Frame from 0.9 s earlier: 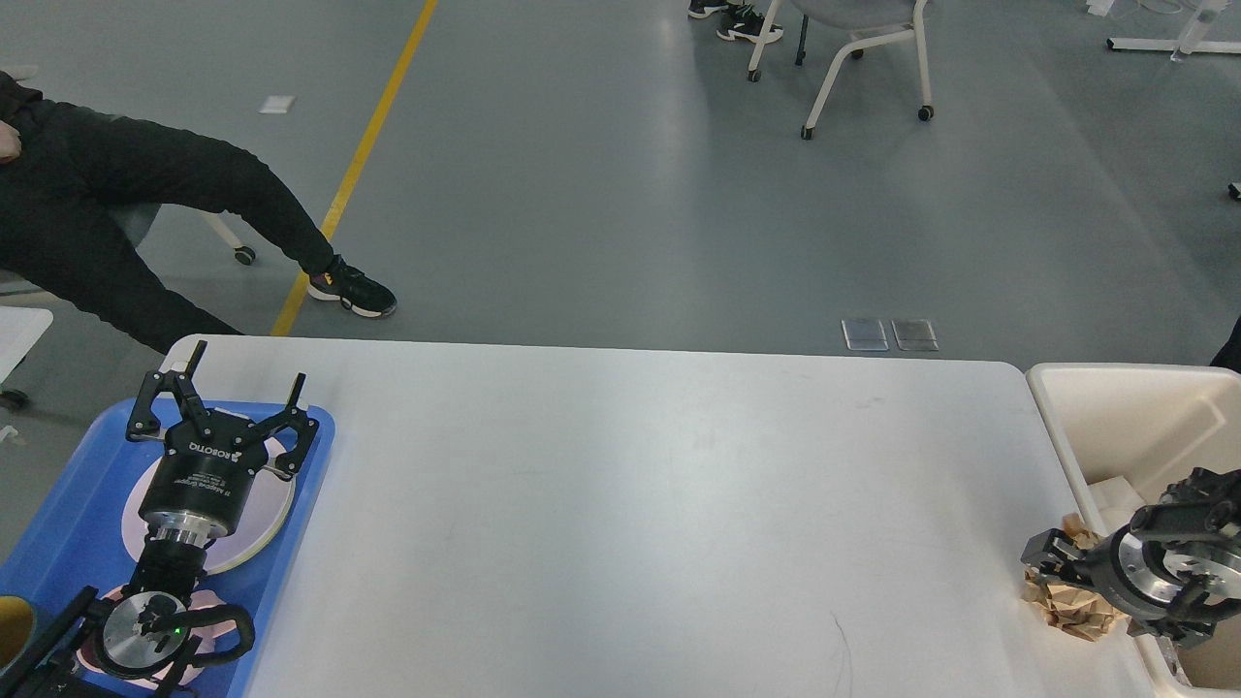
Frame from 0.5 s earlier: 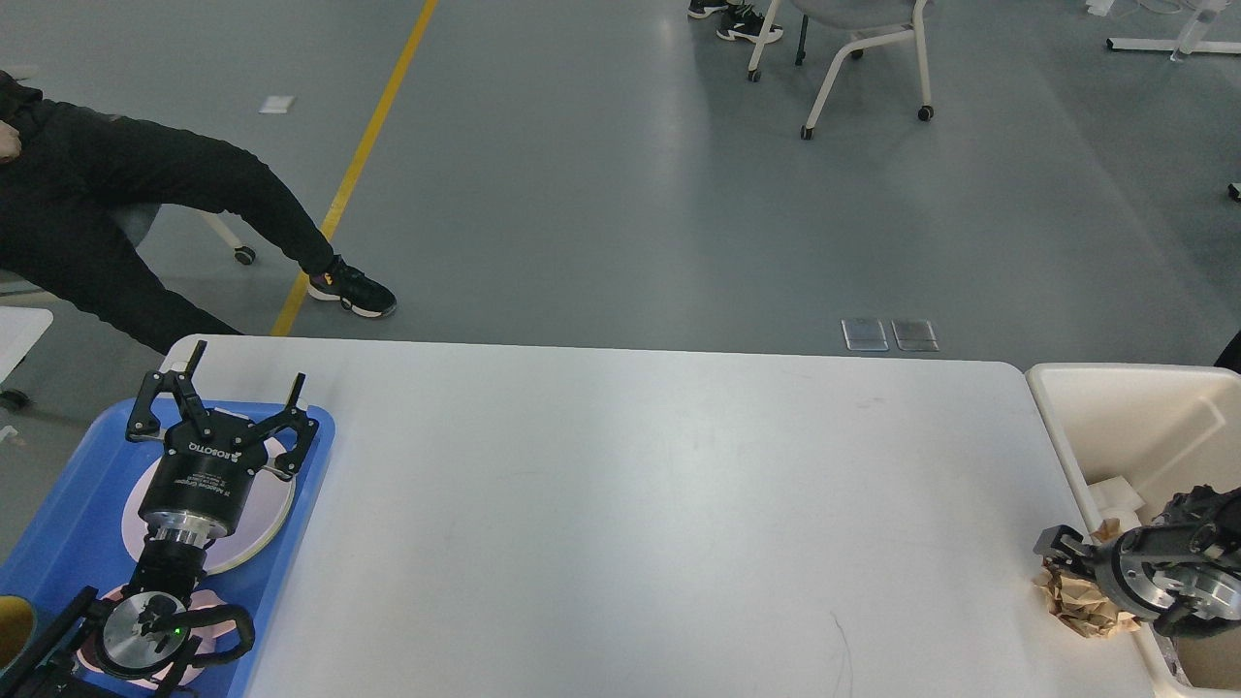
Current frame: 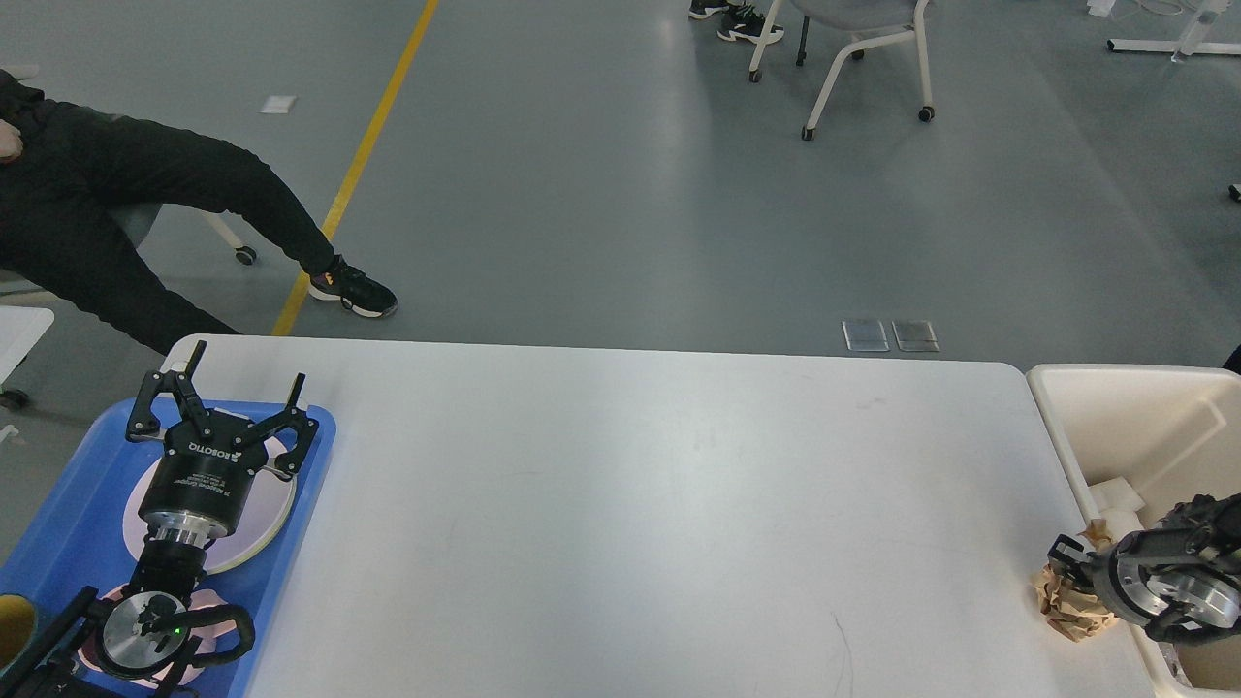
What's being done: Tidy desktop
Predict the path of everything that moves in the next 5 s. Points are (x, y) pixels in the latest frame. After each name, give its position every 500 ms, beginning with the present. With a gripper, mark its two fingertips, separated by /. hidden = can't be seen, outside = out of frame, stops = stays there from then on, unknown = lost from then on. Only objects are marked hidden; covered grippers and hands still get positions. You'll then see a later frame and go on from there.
crumpled brown paper: (1080, 591) (1082, 568) (1113, 467) (1201, 462) (1229, 556) (1204, 620) (1204, 631) (1200, 648) (1198, 655) (1198, 655) hidden
robot's right gripper: (1092, 602)/(1092, 602) (1095, 585)/(1095, 585) (1138, 448)/(1138, 448) (1235, 450)/(1235, 450) outside (1238, 606)/(1238, 606) (1202, 565)/outside (1208, 548)/outside (1209, 348)/(1171, 420) (1035, 240)/(978, 302) (1018, 307)/(949, 351)

